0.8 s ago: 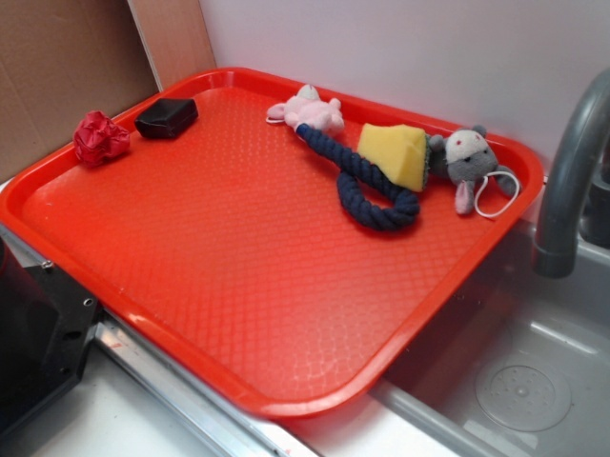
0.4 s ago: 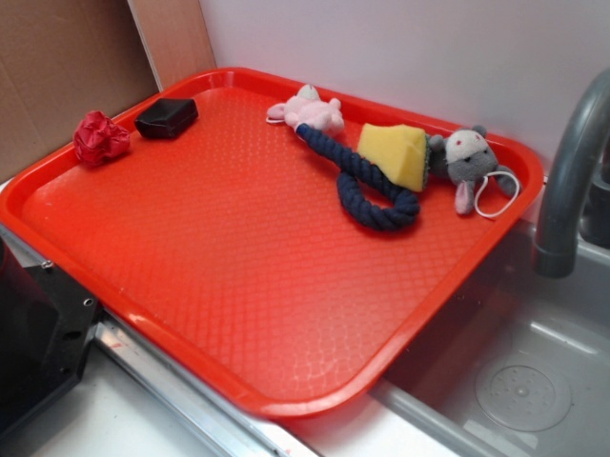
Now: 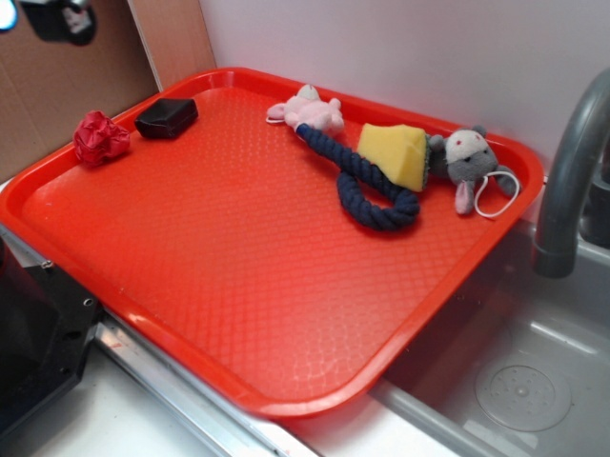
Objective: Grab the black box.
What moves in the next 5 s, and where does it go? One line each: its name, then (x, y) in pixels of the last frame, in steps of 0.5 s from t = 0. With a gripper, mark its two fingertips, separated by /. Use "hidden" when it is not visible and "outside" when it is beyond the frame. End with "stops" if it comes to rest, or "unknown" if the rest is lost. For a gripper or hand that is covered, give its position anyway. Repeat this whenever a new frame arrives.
robot's right gripper: (0, 27)/(68, 36) (14, 35)/(82, 41) (24, 41)/(90, 45) (64, 83)/(125, 93) (92, 96)/(145, 105) (109, 102)/(157, 111) (130, 103)/(175, 112) (148, 107)/(193, 116) (158, 105)/(203, 115) (142, 112)/(186, 120) (140, 112)/(184, 120)

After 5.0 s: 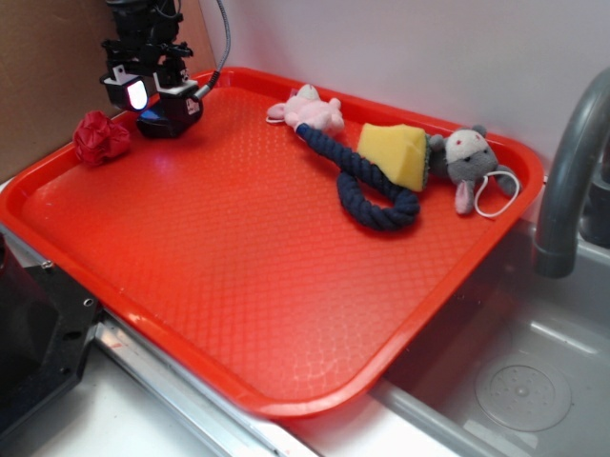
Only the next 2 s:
black box: (167, 118) (173, 118) (202, 119) (210, 123) (189, 74)
robot's right gripper: (140, 112)/(184, 120) (146, 117)/(191, 124) (193, 129)/(234, 138) (203, 133)/(243, 142) (184, 87)/(229, 93)

